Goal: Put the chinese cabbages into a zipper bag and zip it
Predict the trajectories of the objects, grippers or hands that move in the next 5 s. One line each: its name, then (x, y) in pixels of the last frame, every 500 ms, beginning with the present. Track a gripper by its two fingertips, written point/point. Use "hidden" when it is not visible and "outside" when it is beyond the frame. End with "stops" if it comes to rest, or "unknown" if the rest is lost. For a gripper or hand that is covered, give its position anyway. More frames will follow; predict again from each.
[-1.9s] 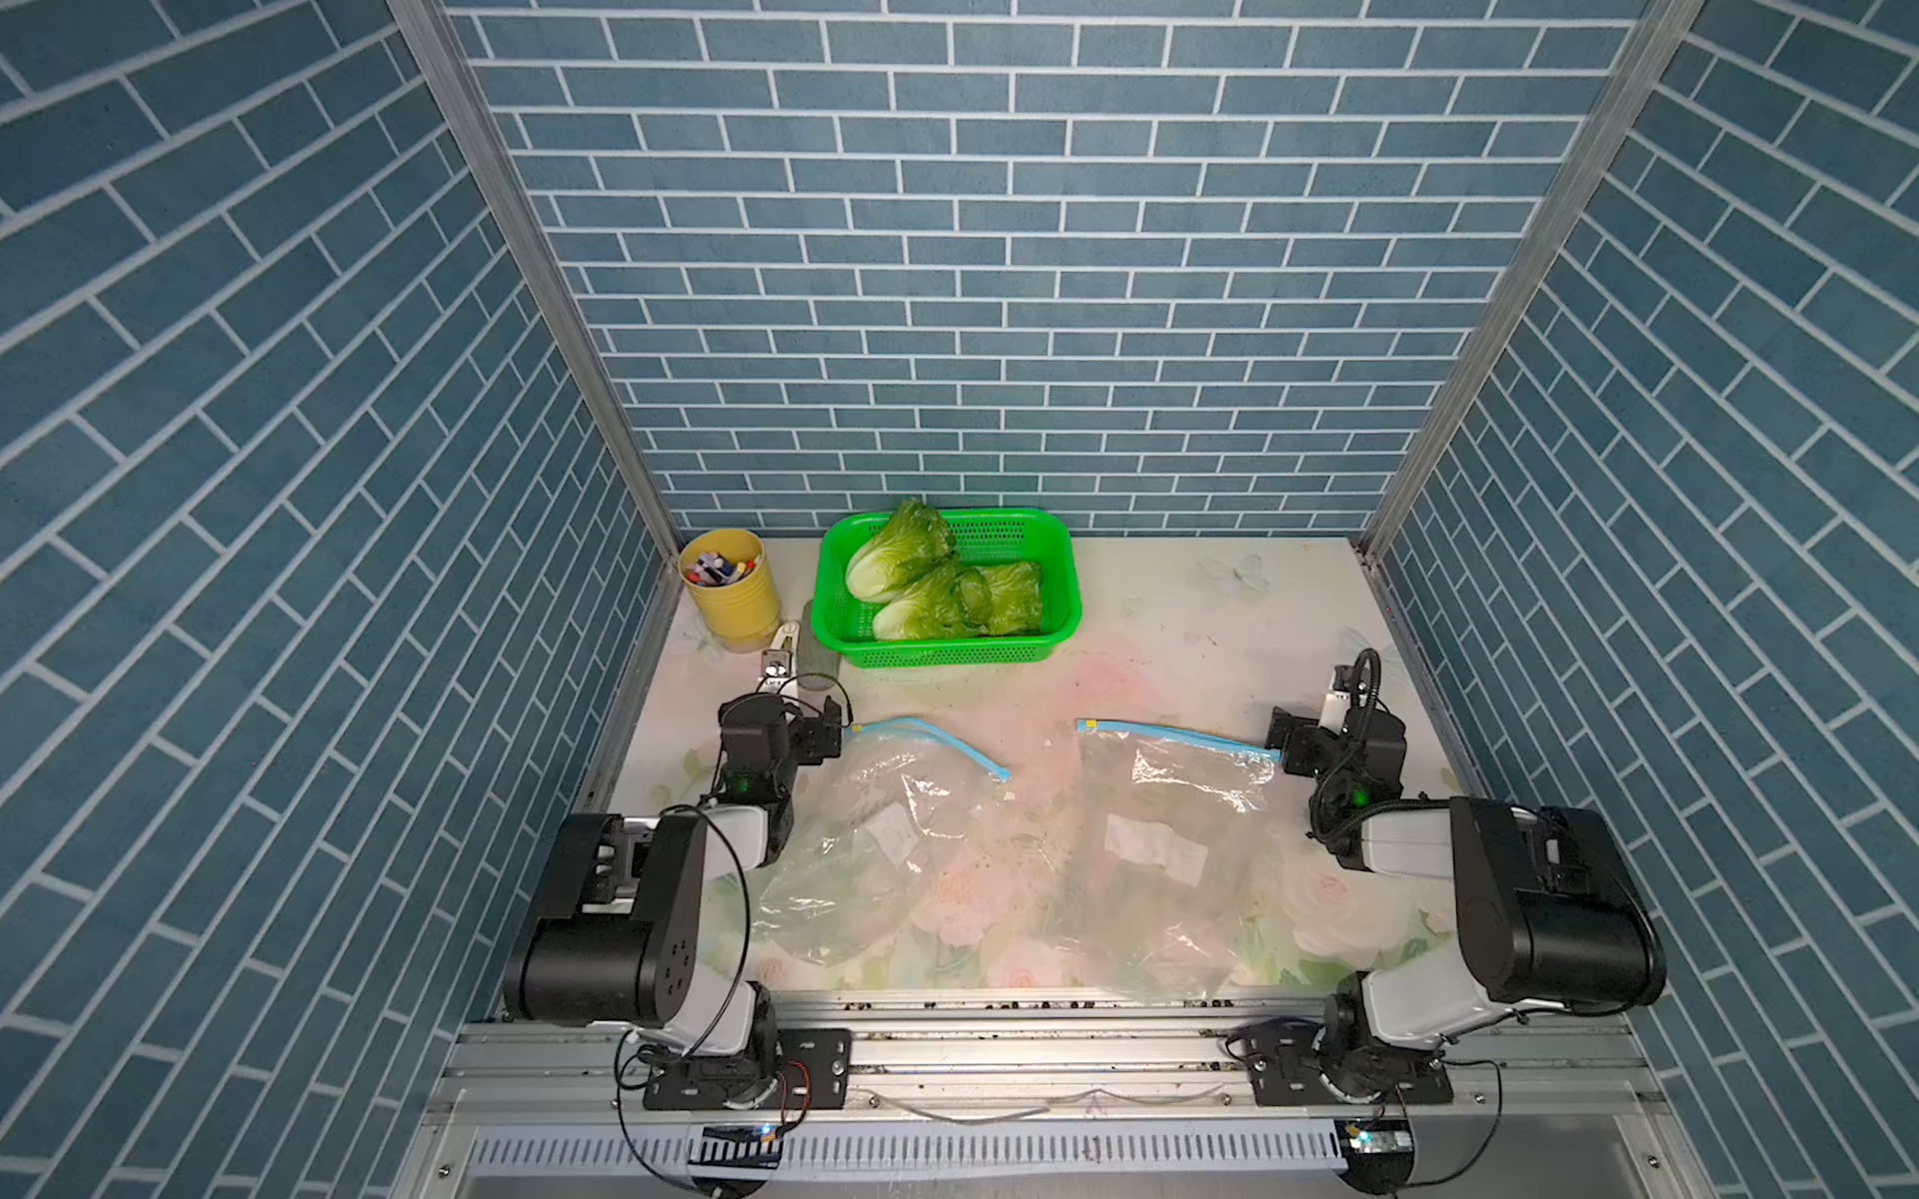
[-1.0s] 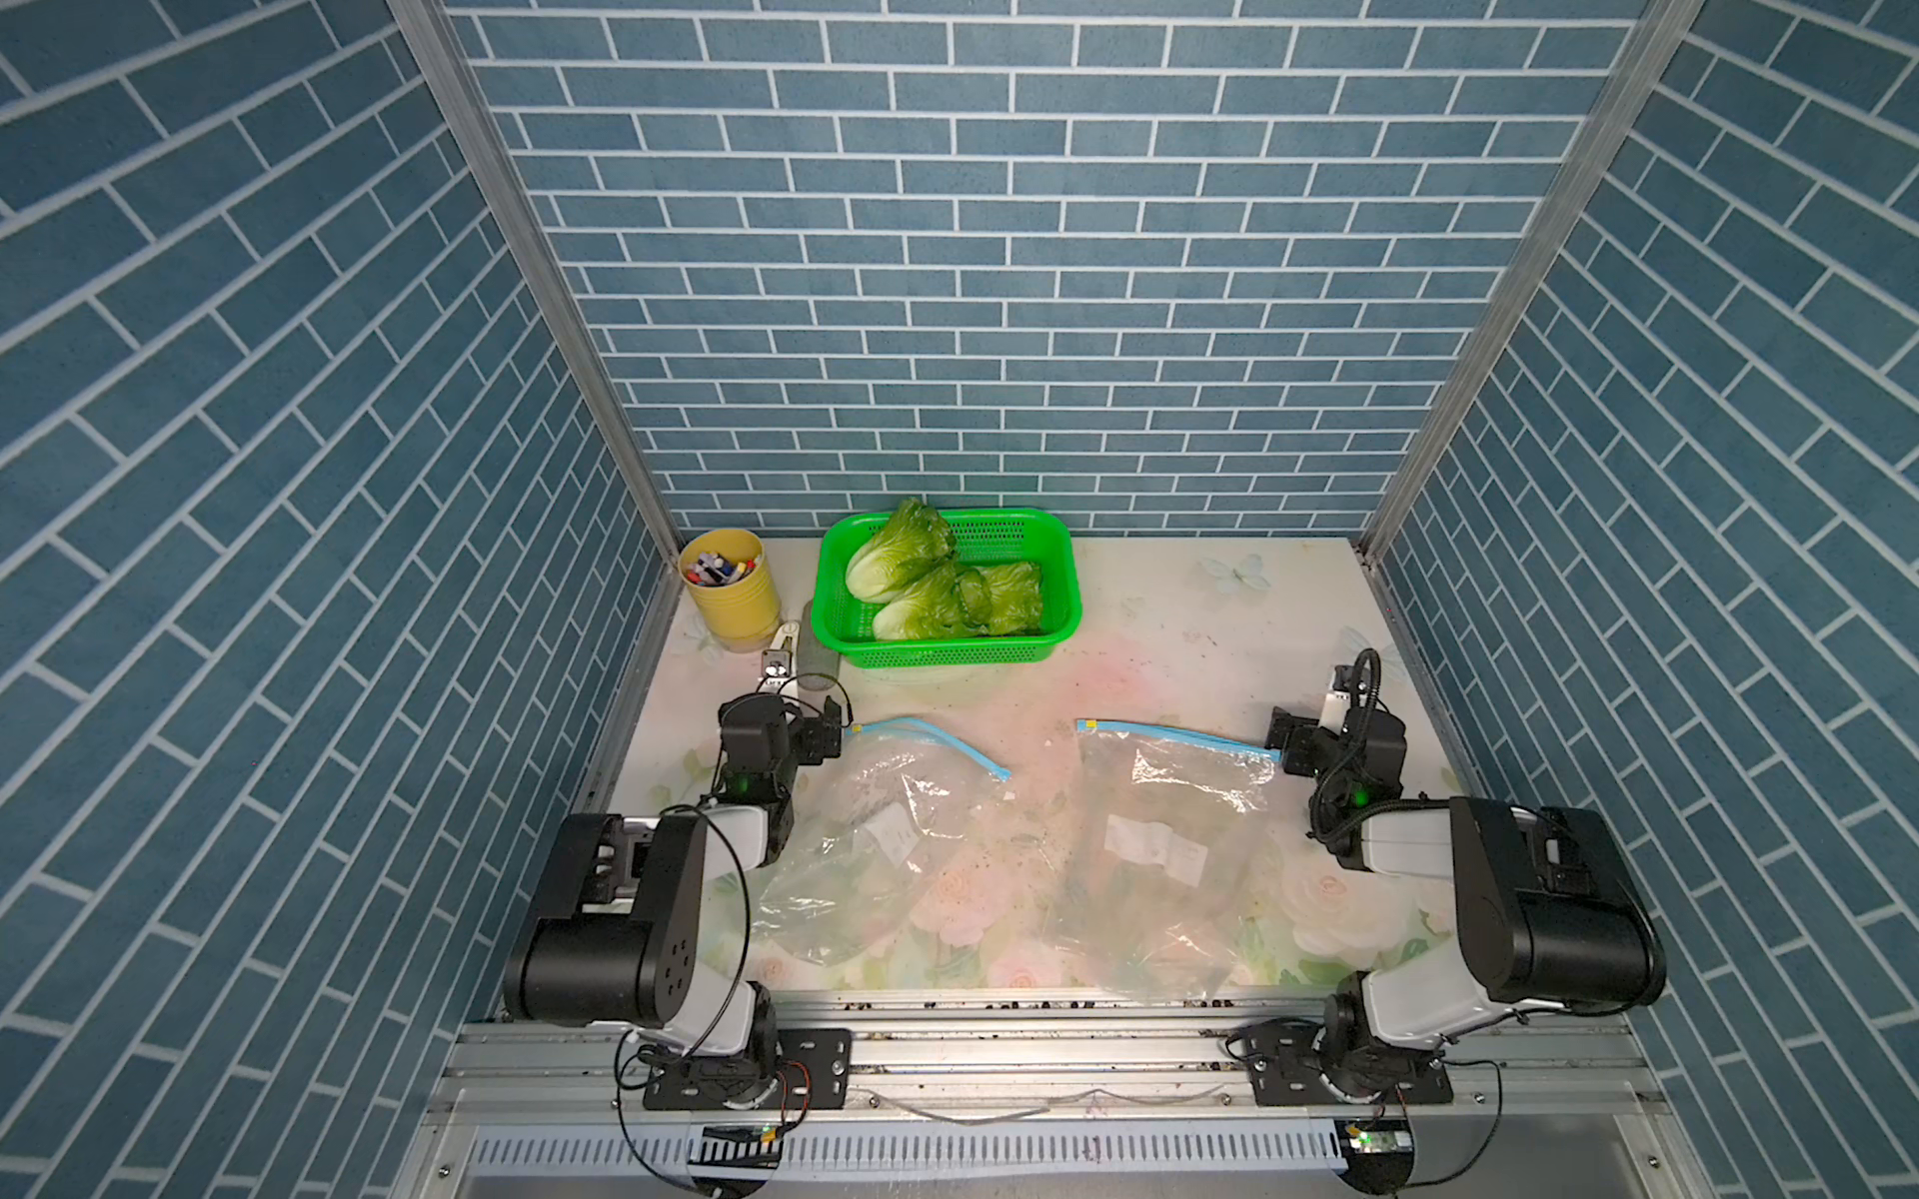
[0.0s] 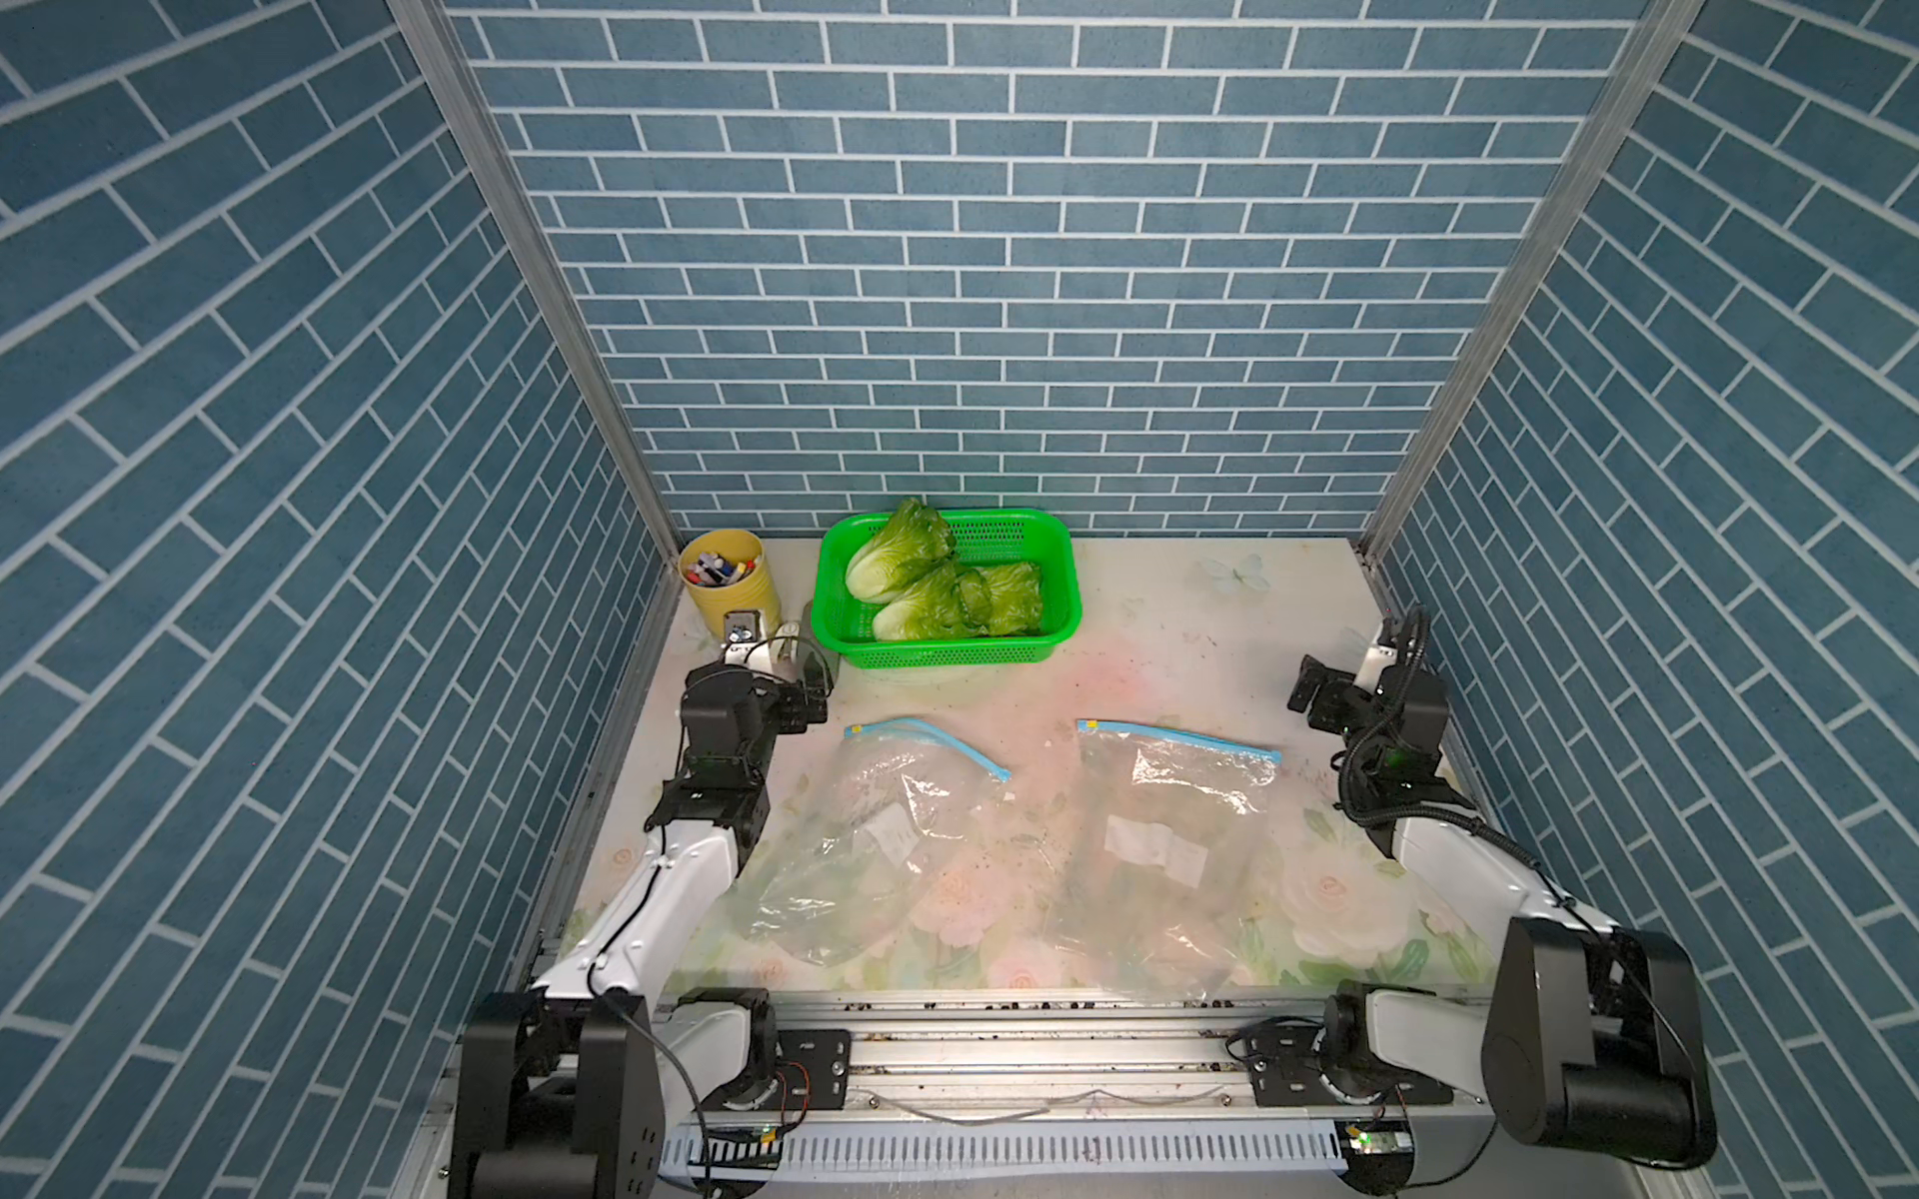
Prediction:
clear zipper bag with blue zip: (869, 836) (869, 836) (869, 836) (869, 836) (869, 837) (867, 839) (867, 839) (866, 839) (864, 836) (871, 811) (891, 756)
robot's left gripper: (732, 659)/(812, 657) (701, 696)/(775, 660) (768, 741)/(847, 709) (833, 831)/(917, 807) (835, 860)/(917, 836) (809, 837)/(888, 818) (812, 823)/(890, 807) (813, 821)/(890, 806) (813, 822)/(890, 807) (811, 768)/(893, 751) (828, 711)/(906, 692)
robot's right gripper: (1310, 659)/(1385, 680) (1308, 673)/(1371, 716) (1194, 669)/(1253, 696) (1111, 712)/(1168, 730) (1071, 715)/(1123, 730) (1017, 718)/(1057, 729) (971, 721)/(1000, 729) (949, 754)/(969, 759) (953, 764)/(954, 764) (964, 721)/(964, 721) (997, 677)/(998, 677)

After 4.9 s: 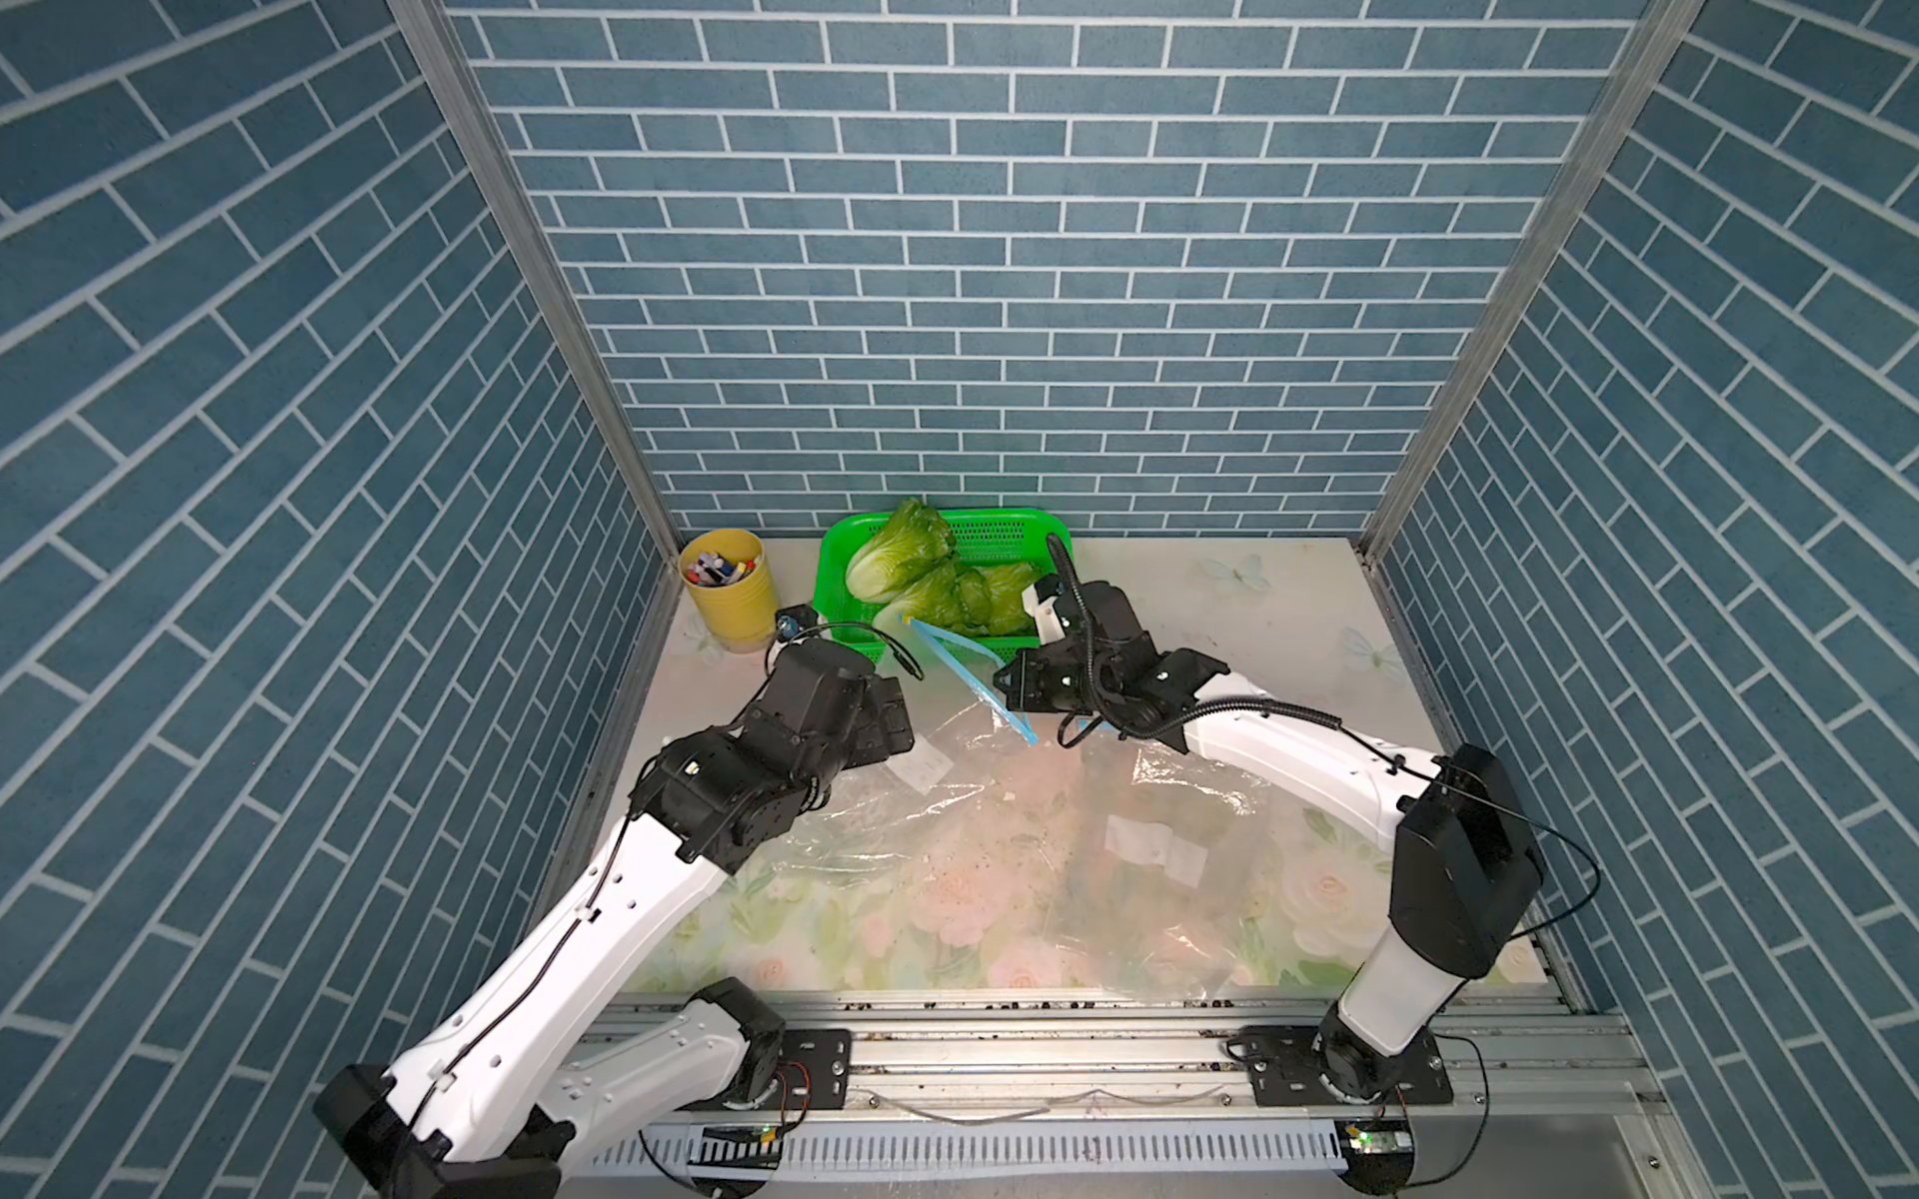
clear zipper bag with blue zip: (891, 758) (894, 745) (897, 731) (892, 731) (875, 727) (853, 716) (868, 725) (877, 728) (865, 733) (859, 742) (858, 748)
robot's left gripper: (816, 716)/(898, 698) (876, 674)/(945, 657) (891, 648)/(945, 635) (901, 652)/(934, 644) (907, 650)/(908, 650) (881, 646)/(882, 646) (916, 676)/(917, 676) (924, 686)/(925, 686) (882, 663)/(883, 663) (874, 703)/(875, 703) (863, 698)/(864, 698)
robot's right gripper: (995, 680)/(995, 680) (979, 673)/(980, 673) (981, 646)/(981, 646) (975, 649)/(976, 649) (965, 649)/(965, 649) (928, 687)/(936, 687) (952, 706)/(976, 706) (968, 697)/(986, 697) (966, 704)/(973, 703) (959, 709)/(972, 708) (972, 717)/(989, 716)

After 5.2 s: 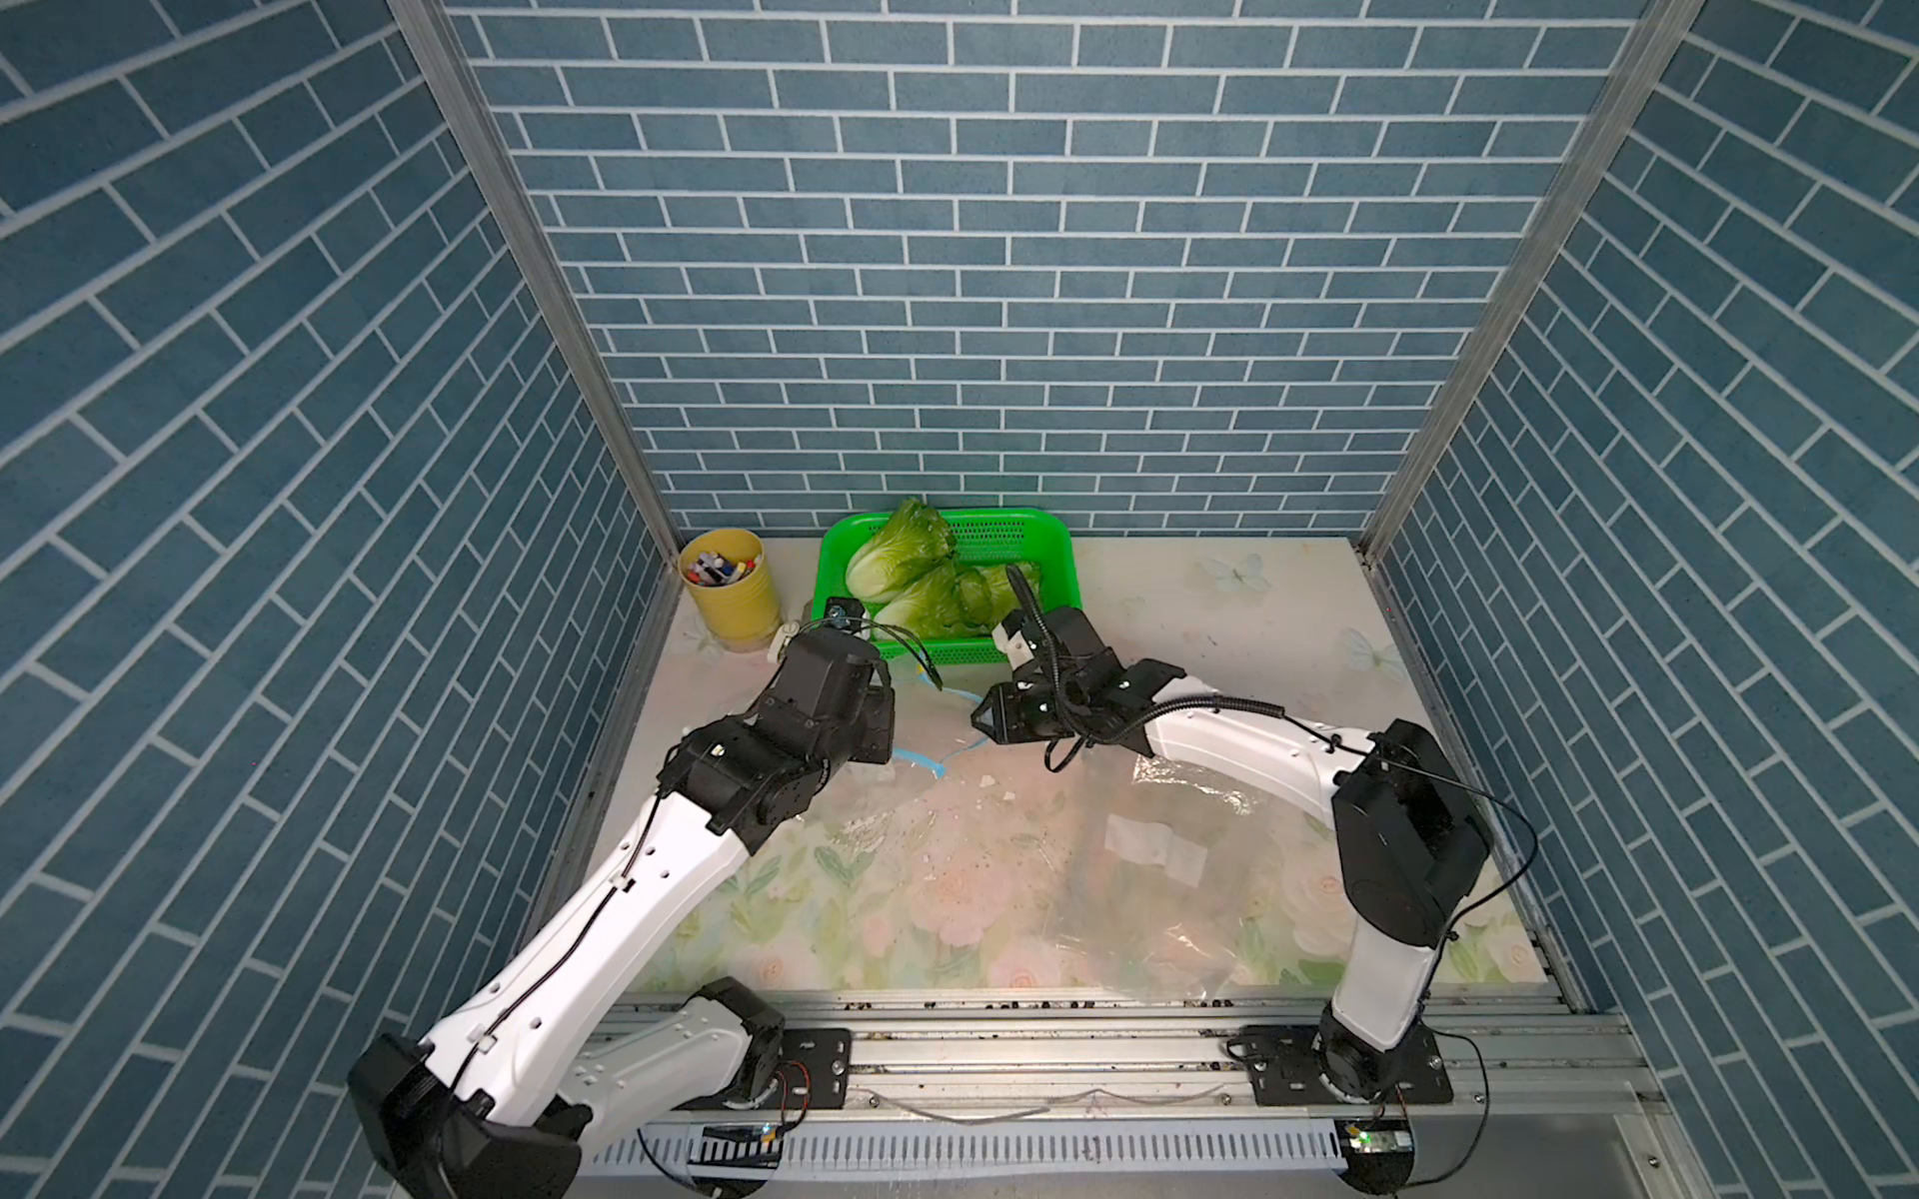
green plastic basket: (948, 585) (948, 585) (948, 585) (948, 585) (948, 585) (948, 585) (961, 598) (973, 608) (984, 616) stops
chinese cabbage: (932, 605) (932, 605) (932, 605) (932, 605) (930, 605) (930, 605) (943, 617) (961, 619) (987, 608) (1016, 607) (1025, 636)
chinese cabbage: (989, 597) (989, 597) (989, 597) (989, 597) (989, 597) (989, 597) (1003, 610) (1015, 620) (1026, 628) stops
chinese cabbage: (900, 552) (900, 552) (900, 552) (900, 552) (900, 552) (900, 552) (911, 565) (920, 575) (925, 580) stops
robot's right gripper: (974, 719)/(993, 718) (963, 709)/(987, 707) (970, 635)/(1000, 634) (967, 608)/(1001, 613) (941, 602)/(975, 608) (930, 608)/(960, 612) (948, 620)/(951, 620) (985, 645)/(987, 646) (997, 611)/(999, 611) (1033, 609)/(1035, 609) (1057, 641)/(1059, 641)

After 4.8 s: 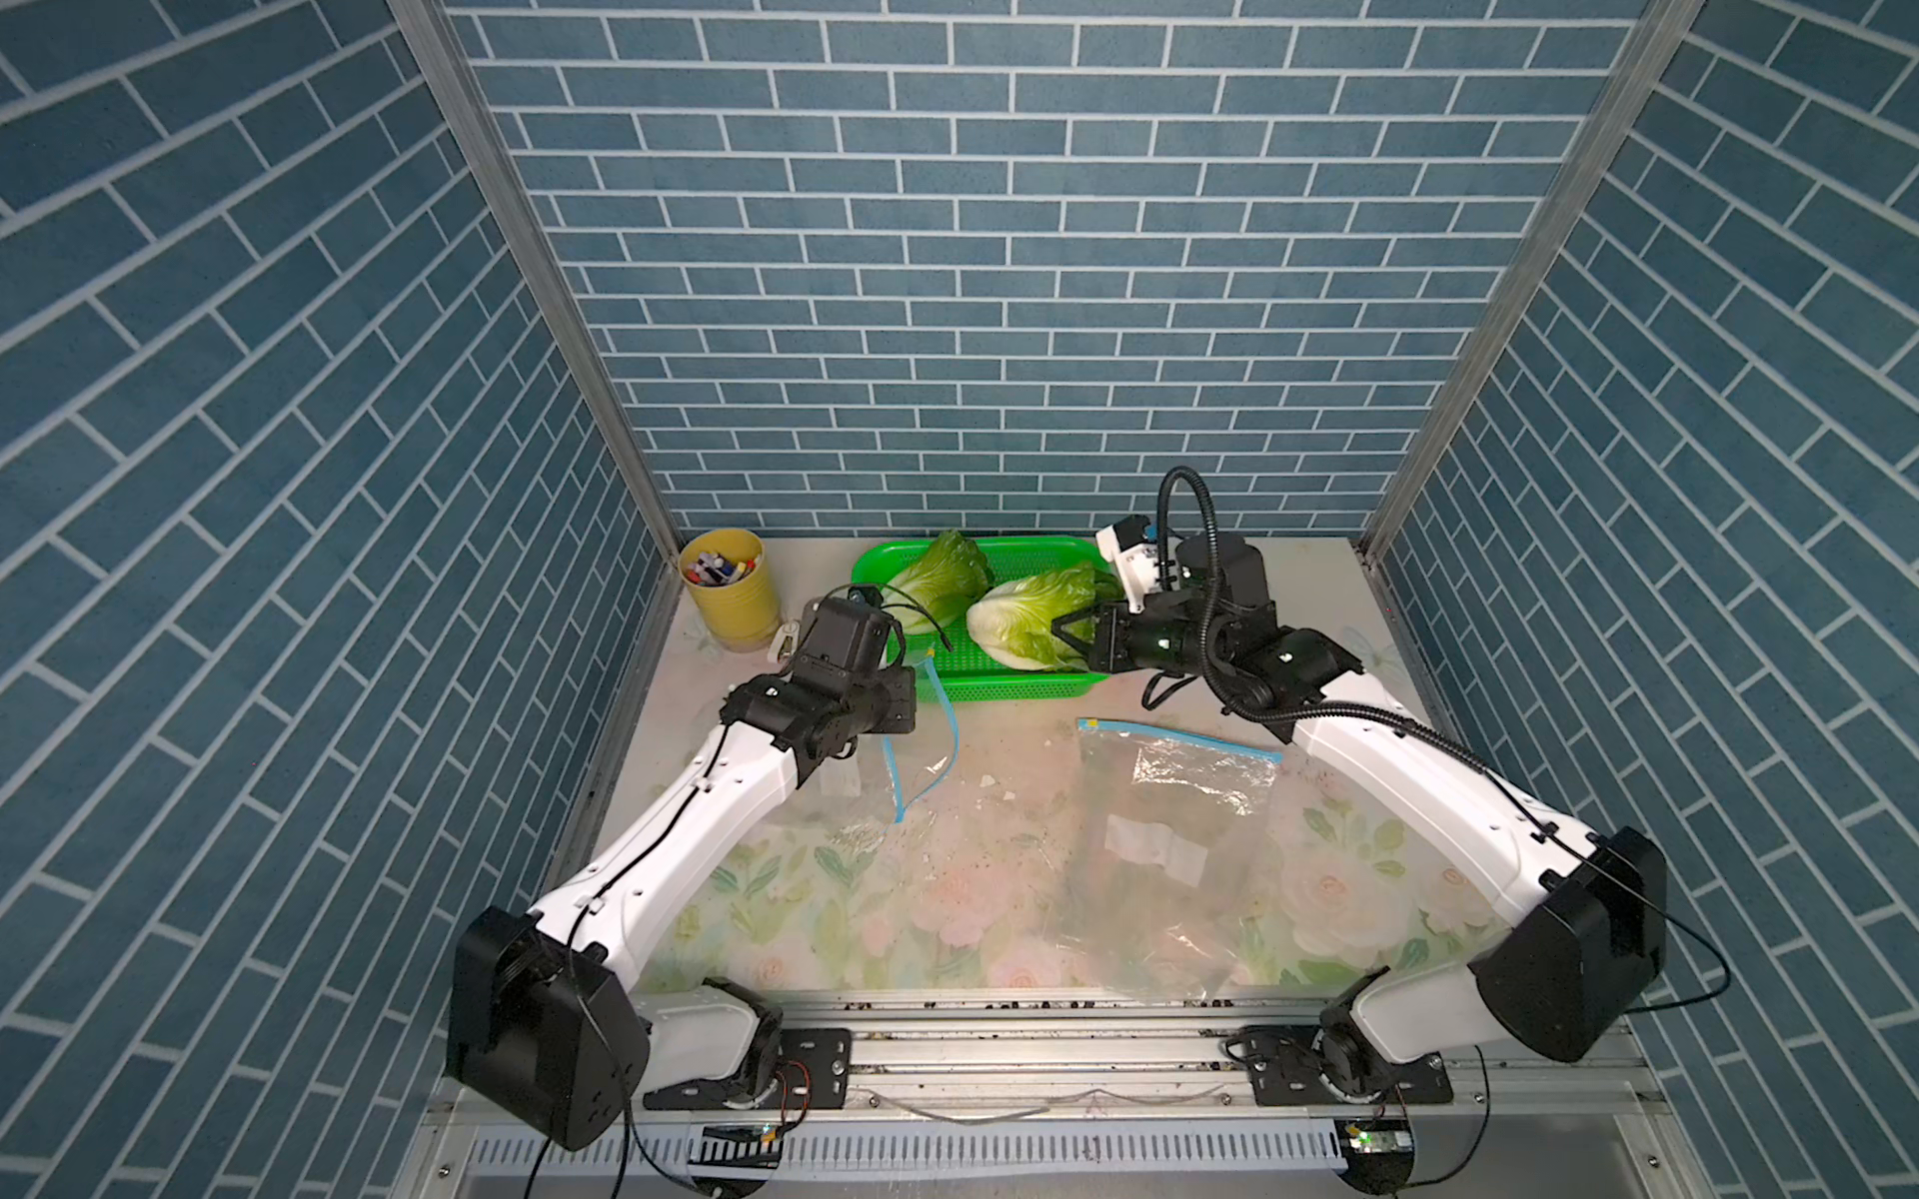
clear zipper bag with blue zip: (851, 743) (862, 738) (870, 735) (877, 734) (887, 730) (898, 728) (906, 729) (906, 731) (912, 731) (912, 731) (925, 699)
chinese cabbage: (1035, 617) (1005, 673) (995, 702) (987, 714) (974, 708) (959, 710) (947, 718) stops
robot's left gripper: (894, 691)/(894, 691) (900, 684)/(901, 684) (907, 677)/(908, 677) (937, 667)/(938, 667) (940, 660)/(940, 660) (951, 651)/(952, 651) (949, 648)/(949, 648) (932, 646)/(933, 646) (932, 647)/(933, 646) (930, 652)/(931, 652) (907, 639)/(908, 639)
robot's right gripper: (1054, 626)/(1056, 626) (1033, 680)/(1035, 680) (1012, 712)/(1013, 711) (1007, 734)/(1009, 732) (989, 715)/(990, 714) (972, 723)/(973, 722) (949, 732)/(956, 726) (981, 709)/(998, 697) (1024, 717)/(1041, 713) (1012, 710)/(1013, 710) (977, 671)/(978, 671)

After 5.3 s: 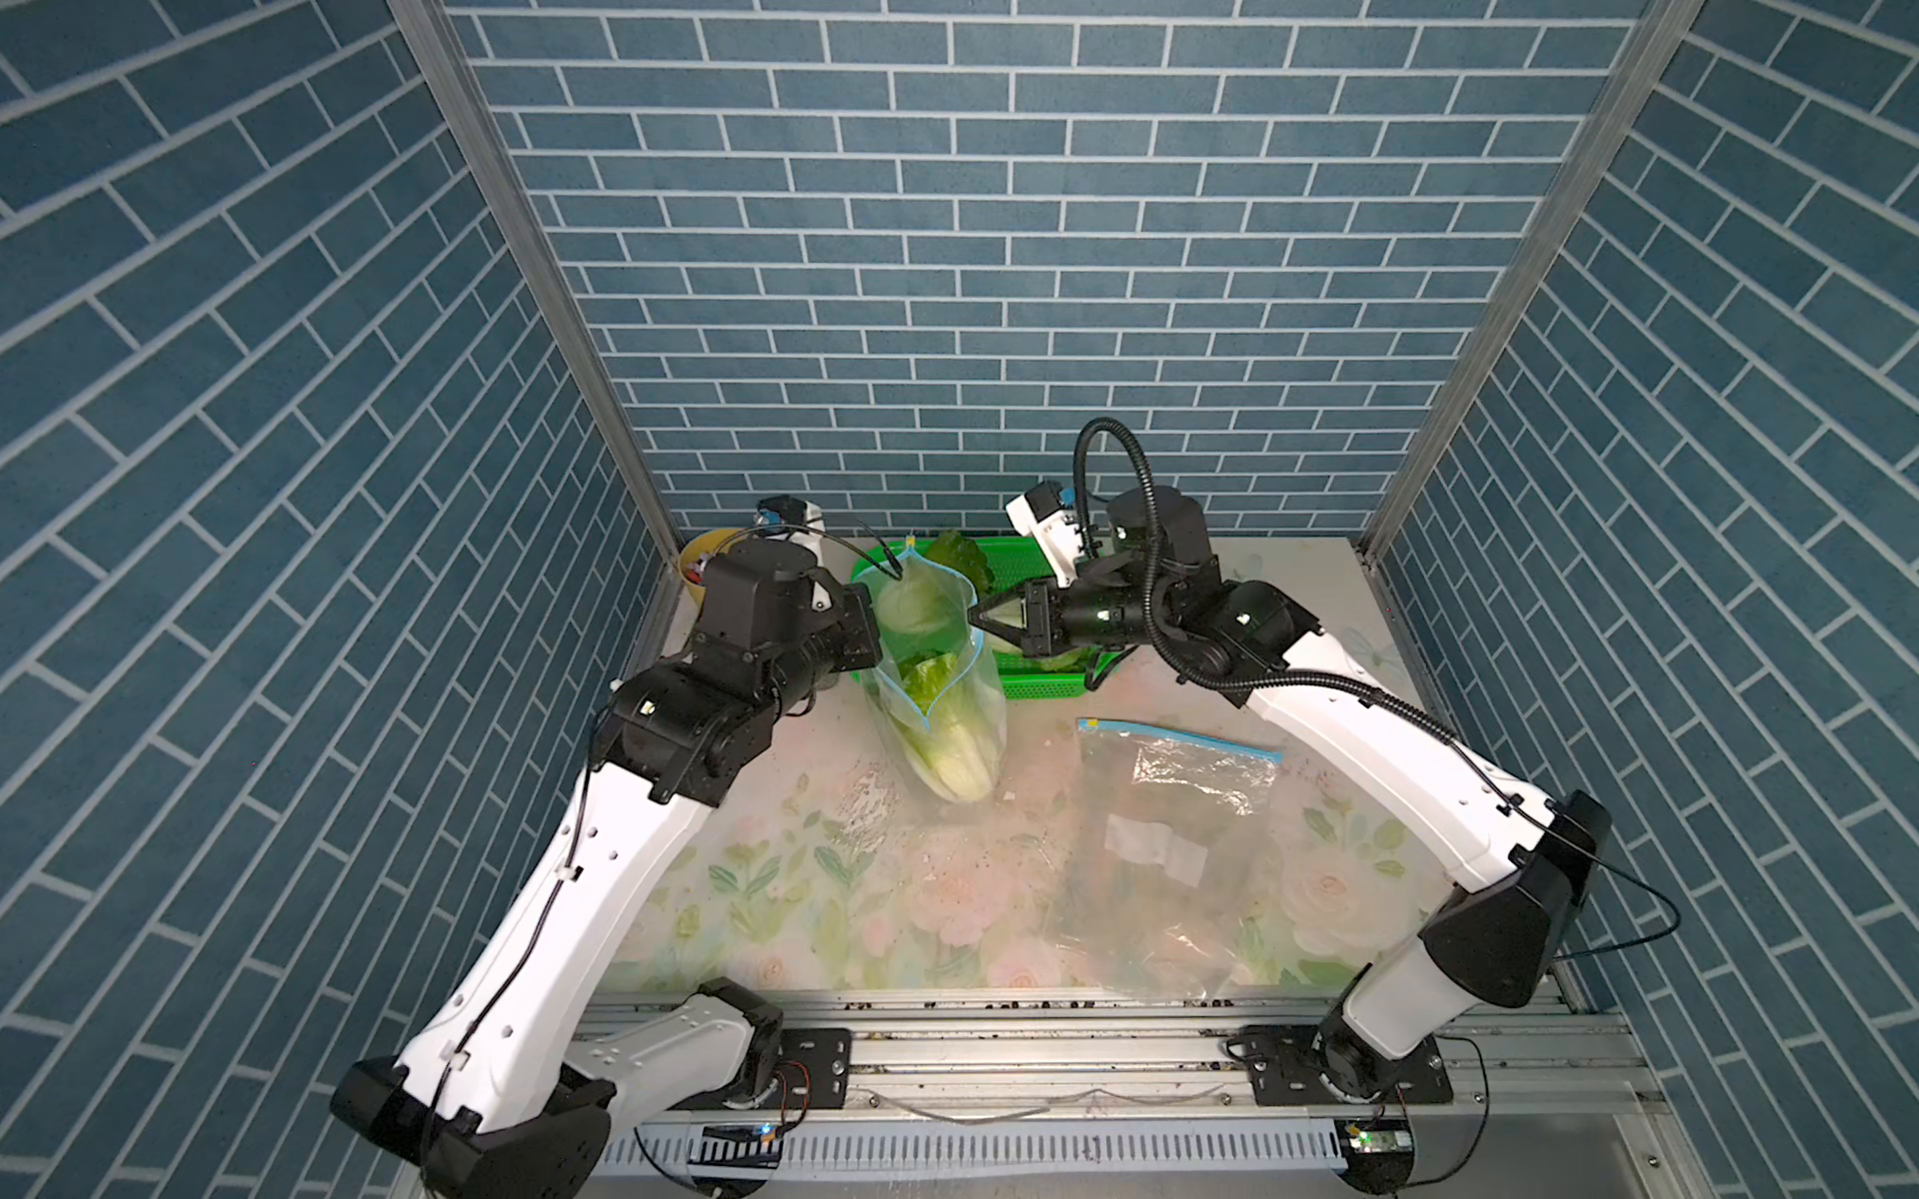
clear zipper bag with blue zip: (932, 680) (939, 692) (826, 695) (849, 731) (859, 735) (864, 745) (863, 749) (860, 749) (860, 749) (851, 742) (849, 737)
chinese cabbage: (948, 722) (956, 743) (818, 758) (816, 753) (823, 760) stops
robot's left gripper: (863, 600)/(864, 599) (857, 603)/(859, 603) (781, 623)/(782, 623) (856, 653)/(857, 653) (907, 643)/(908, 643) (924, 675)/(925, 675) (915, 677)/(916, 677) (910, 670)/(911, 670) (911, 668)/(912, 668) (896, 667)/(897, 667) (895, 667)/(896, 667)
robot's right gripper: (972, 616)/(972, 615) (956, 613)/(957, 613) (877, 640)/(878, 640) (938, 691)/(946, 689) (1012, 624)/(1041, 623) (1071, 615)/(1109, 622) (1056, 607)/(1094, 616) (1039, 616)/(1075, 627) (1038, 623)/(1053, 628) (1042, 614)/(1044, 615) (1053, 593)/(1056, 593)

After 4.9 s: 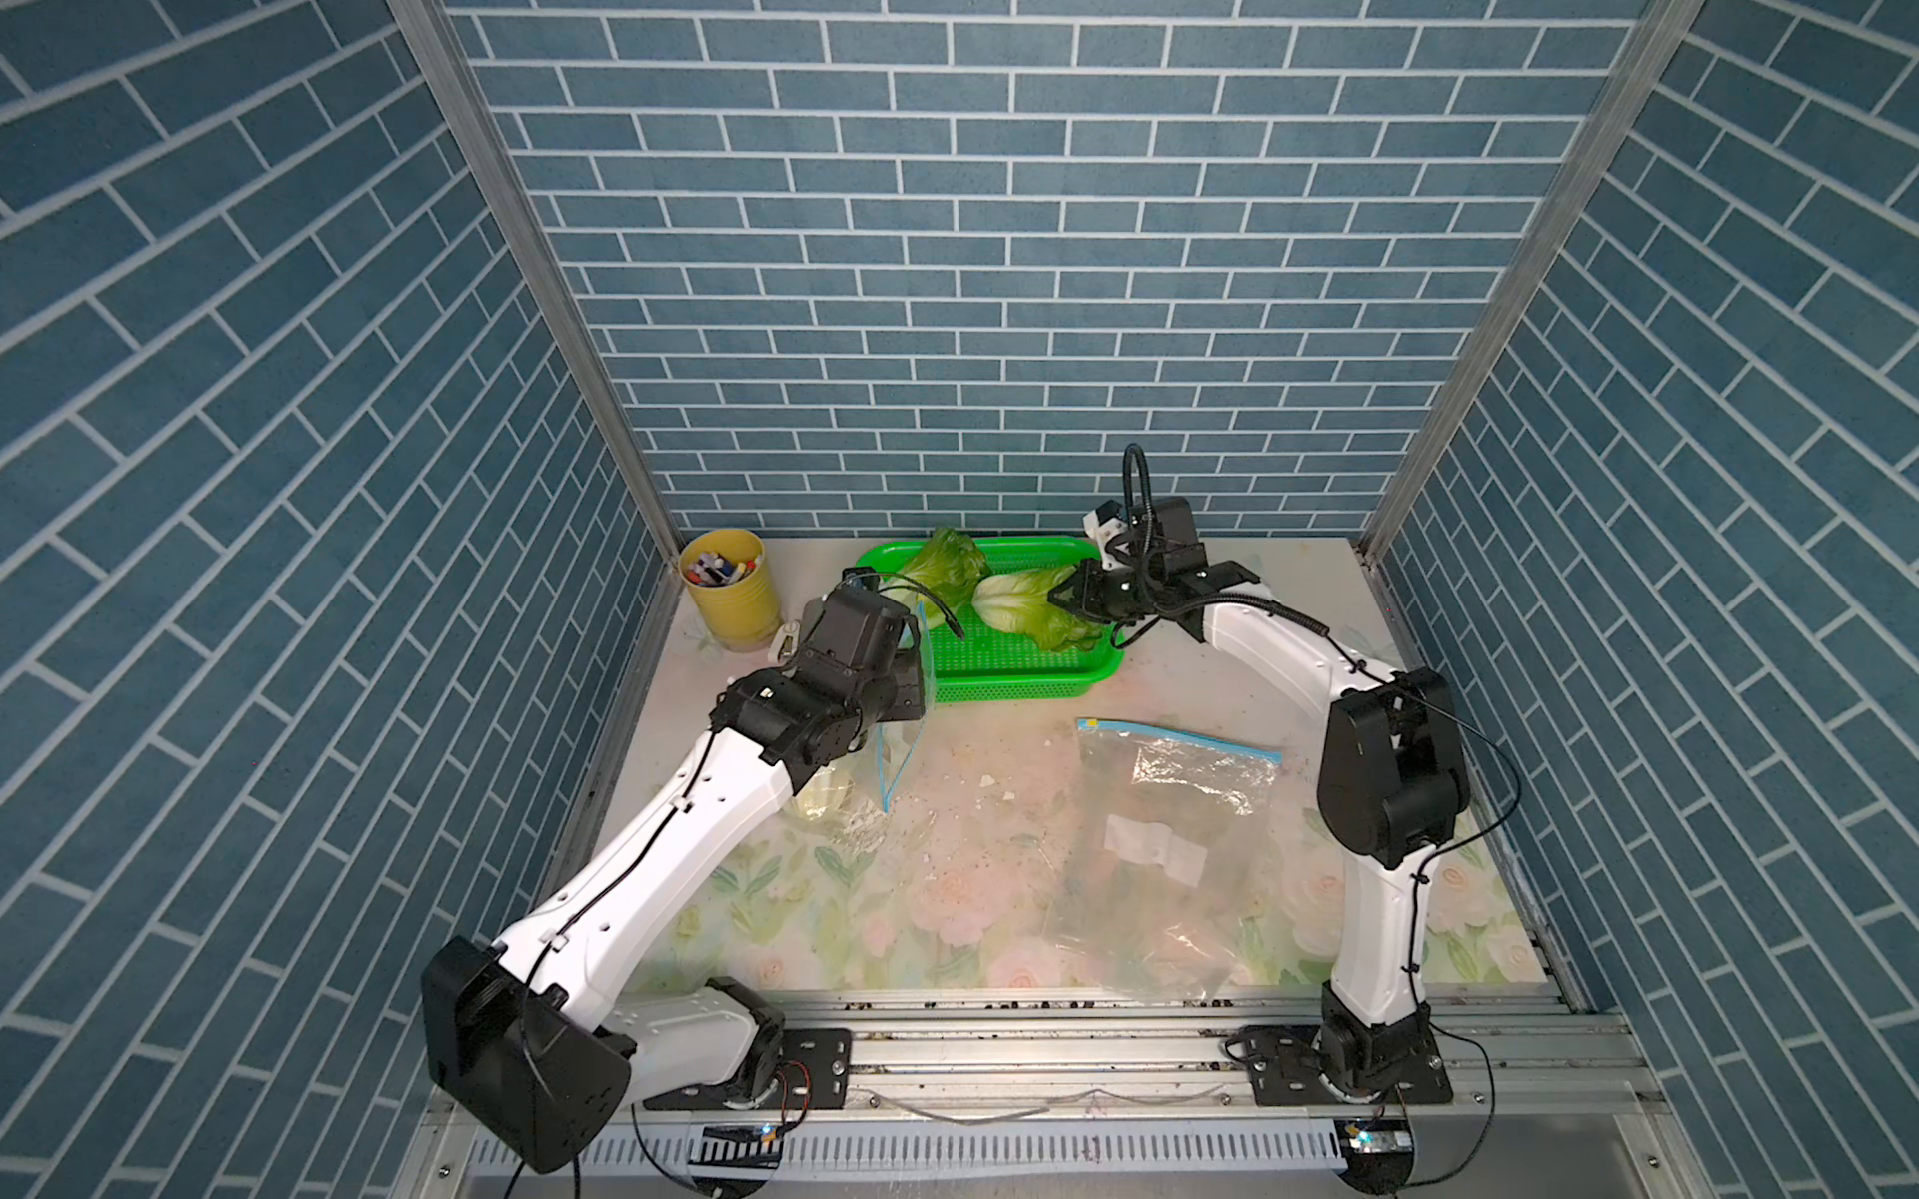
chinese cabbage: (1037, 605) (1052, 591) (1083, 591) (1055, 615) (1027, 640) (1014, 666) (993, 683) (975, 673) (952, 688) (933, 698) (924, 707)
robot's right gripper: (1050, 596)/(1052, 597) (1076, 587)/(1078, 588) (1106, 592)/(1108, 592) (1051, 635)/(1052, 635) (1035, 641)/(1037, 641) (1045, 670)/(1047, 669) (1020, 688)/(1022, 686) (1006, 683)/(1009, 681) (977, 690)/(980, 688) (944, 701)/(955, 694) (959, 700)/(980, 688)

